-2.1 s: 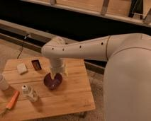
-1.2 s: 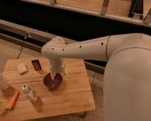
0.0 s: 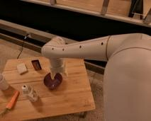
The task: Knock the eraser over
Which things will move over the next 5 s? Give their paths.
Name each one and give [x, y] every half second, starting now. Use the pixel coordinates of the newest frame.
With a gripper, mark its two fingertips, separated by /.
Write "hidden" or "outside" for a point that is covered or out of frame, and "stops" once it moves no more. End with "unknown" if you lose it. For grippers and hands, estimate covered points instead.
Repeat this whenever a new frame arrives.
robot's right gripper: [53, 80]/[67, 78] [53, 80]/[67, 78] [53, 80]/[67, 78] [52, 79]/[67, 77] [48, 77]/[63, 73] [42, 75]/[57, 71] [37, 74]/[46, 70] [36, 72]/[37, 72] [35, 73]/[36, 73] stops

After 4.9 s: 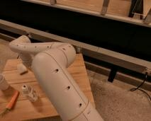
robot's right gripper: [34, 73]/[35, 73] [34, 73]/[35, 73] [34, 73]/[35, 73] [34, 73]/[35, 73] [34, 73]/[35, 73] [34, 73]/[35, 73] [34, 73]/[35, 73] [32, 74]/[36, 73] [31, 74]/[43, 69] [29, 66]/[42, 60] [23, 61]/[37, 54]

